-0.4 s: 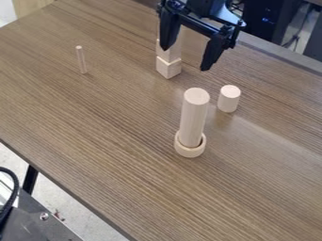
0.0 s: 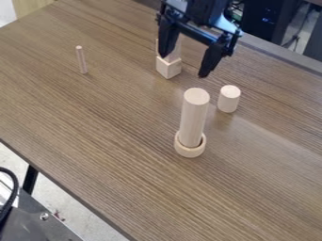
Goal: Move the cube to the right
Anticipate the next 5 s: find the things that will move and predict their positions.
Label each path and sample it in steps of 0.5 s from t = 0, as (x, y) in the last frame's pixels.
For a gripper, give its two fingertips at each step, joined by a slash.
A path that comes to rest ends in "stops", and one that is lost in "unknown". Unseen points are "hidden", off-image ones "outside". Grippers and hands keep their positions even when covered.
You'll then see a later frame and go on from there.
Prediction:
wooden cube: (171, 31) (171, 31) (171, 31) (171, 31) (171, 31) (171, 31) (171, 31) (170, 26) (169, 7) hidden hidden
black robot gripper: (163, 57)/(202, 77) (162, 37)/(199, 57) (162, 18)/(195, 37) (162, 2)/(192, 19) (159, 2)/(186, 19) (157, 4)/(181, 22) (152, 19)/(176, 35) (151, 24)/(171, 38) (149, 4)/(169, 13) outside outside

